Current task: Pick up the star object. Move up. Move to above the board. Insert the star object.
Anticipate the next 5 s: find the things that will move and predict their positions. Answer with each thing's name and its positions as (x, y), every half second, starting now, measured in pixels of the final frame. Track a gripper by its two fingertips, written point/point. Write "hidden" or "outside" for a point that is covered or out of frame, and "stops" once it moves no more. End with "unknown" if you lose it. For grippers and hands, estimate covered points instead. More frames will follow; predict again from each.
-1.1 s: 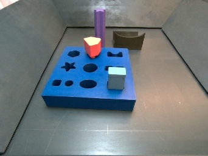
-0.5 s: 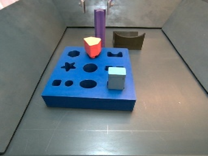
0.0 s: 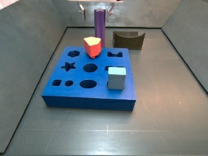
purple star peg: (100, 29) (97, 29) (95, 27) (95, 23) (97, 13) (104, 2) (108, 0) (106, 0) (103, 0) (99, 0) (90, 9)
gripper: (107, 22)/(87, 21) (101, 22)/(91, 21) (100, 22)/(90, 21) (100, 17)/(90, 17) (101, 5)/(91, 5) outside outside outside outside outside outside

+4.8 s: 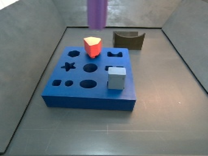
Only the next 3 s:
purple star peg: (97, 0) (81, 23) (68, 37) (64, 40) (64, 41) (61, 44) (58, 46)
blue shape board: (89, 78) (89, 78) (89, 78) (89, 78) (89, 78) (86, 78) (84, 78)
light blue rectangular block: (117, 78) (117, 78) (117, 78) (117, 78) (117, 78) (113, 79) (110, 79)
gripper: outside (88, 9)/(71, 6) (72, 33)/(59, 30) (59, 34)/(49, 31) (64, 33)/(55, 30) (59, 37)/(50, 33) (60, 45)/(52, 40)

